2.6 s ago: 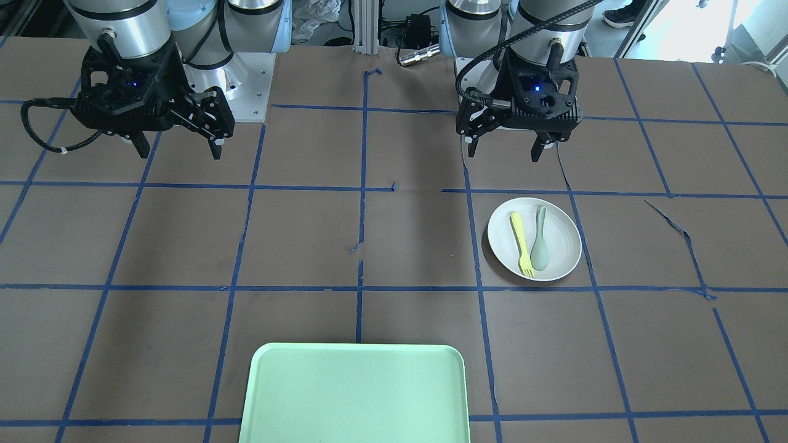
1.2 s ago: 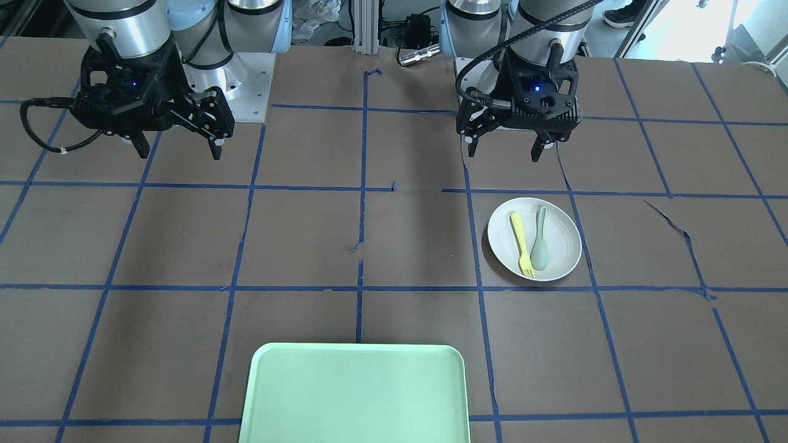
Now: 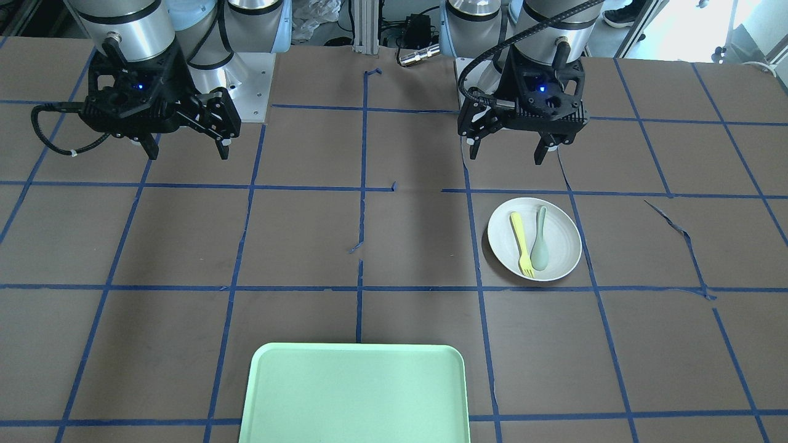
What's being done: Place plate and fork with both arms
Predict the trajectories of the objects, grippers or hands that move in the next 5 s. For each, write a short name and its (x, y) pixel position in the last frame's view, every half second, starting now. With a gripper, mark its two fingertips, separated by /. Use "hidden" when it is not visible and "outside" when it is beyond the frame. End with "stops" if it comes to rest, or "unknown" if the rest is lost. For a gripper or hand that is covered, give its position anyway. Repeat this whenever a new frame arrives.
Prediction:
white round plate: (534, 239) (534, 239) (534, 239) (534, 239) (535, 239) (536, 242) (534, 253) (517, 287) (463, 327) (418, 360) (380, 386)
yellow plastic fork: (522, 244) (522, 244) (522, 244) (522, 244) (522, 244) (523, 247) (521, 258) (502, 294) (448, 335) (403, 367) (365, 393)
pale green spoon: (539, 240) (539, 240) (539, 240) (539, 240) (540, 240) (542, 242) (541, 252) (522, 284) (467, 321) (422, 354) (385, 383)
robot's left gripper: (534, 161)/(475, 156) (576, 188)/(524, 186) (609, 228)/(566, 224) (595, 235)/(564, 230) (584, 241)/(562, 237) (574, 242)/(569, 241) (577, 251)/(575, 251) (566, 280)/(564, 280) (515, 315)/(513, 315) (453, 367)/(451, 367) (422, 394)/(420, 394)

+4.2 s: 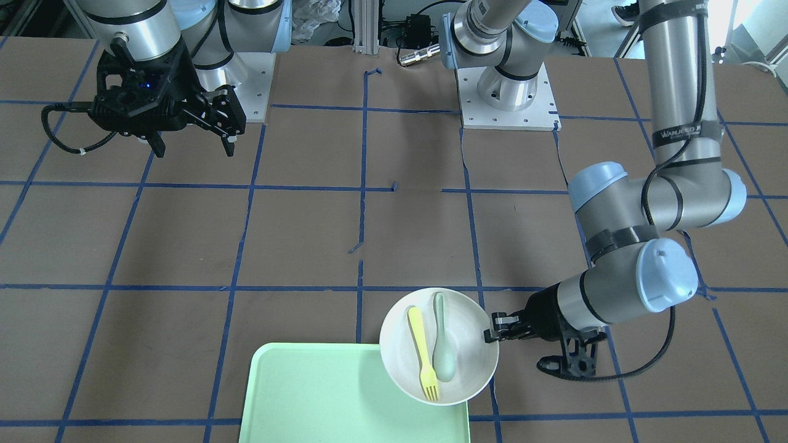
white round plate: (438, 346) (400, 372) (366, 395) stops
yellow plastic fork: (424, 353) (386, 379) (351, 402) stops
pale green spoon: (442, 338) (405, 367) (372, 394) stops
robot's left gripper: (486, 338)/(484, 338) (433, 385)/(430, 385) (418, 396)/(416, 396) (422, 399)/(411, 398) (473, 369)/(429, 367) (525, 282)/(476, 283) (540, 195)/(487, 195) (547, 159)/(491, 158) (539, 161)/(483, 159) (533, 164)/(479, 162) (530, 166)/(477, 164)
robot's right gripper: (230, 153)/(166, 154) (229, 152)/(165, 153) (230, 155)/(167, 155) (231, 156)/(168, 156) (231, 157)/(168, 157) (231, 157)/(168, 158) (229, 157)/(165, 157) (222, 162)/(157, 161) (260, 237)/(194, 242) (312, 327)/(252, 329) (355, 372)/(300, 372)

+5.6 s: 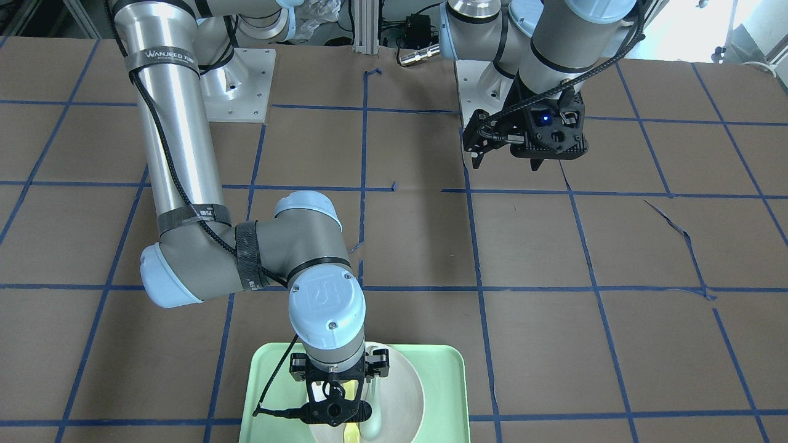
yellow plastic fork: (350, 404) (350, 404) (350, 404) (350, 404) (350, 404) (349, 405) (332, 405) (303, 407) (284, 407) stops
robot's right gripper: (368, 377)/(319, 378) (358, 376)/(330, 378) (359, 381)/(332, 382) (361, 380)/(335, 381) (359, 380)/(338, 381) (353, 381)/(340, 382) (347, 381)/(333, 382) (297, 390)/(284, 391) (288, 388)/(275, 389) (291, 382)/(274, 384) (288, 357)/(237, 365)

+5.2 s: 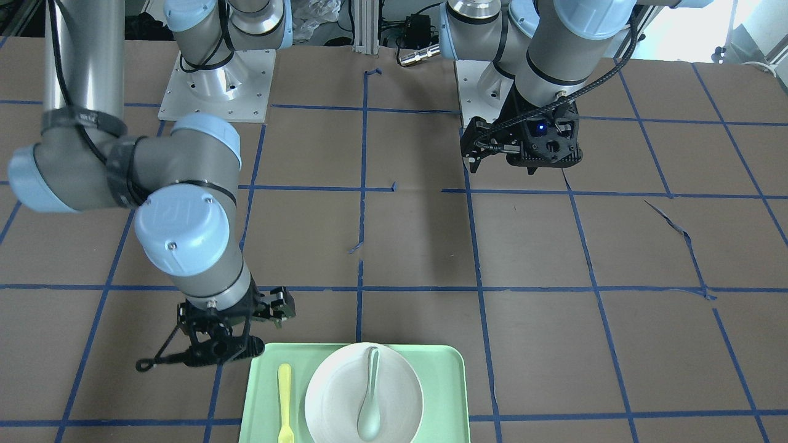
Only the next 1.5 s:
robot's right gripper: (278, 328)/(221, 338) (248, 225)/(187, 230) (244, 186)/(182, 188) (247, 183)/(185, 185)

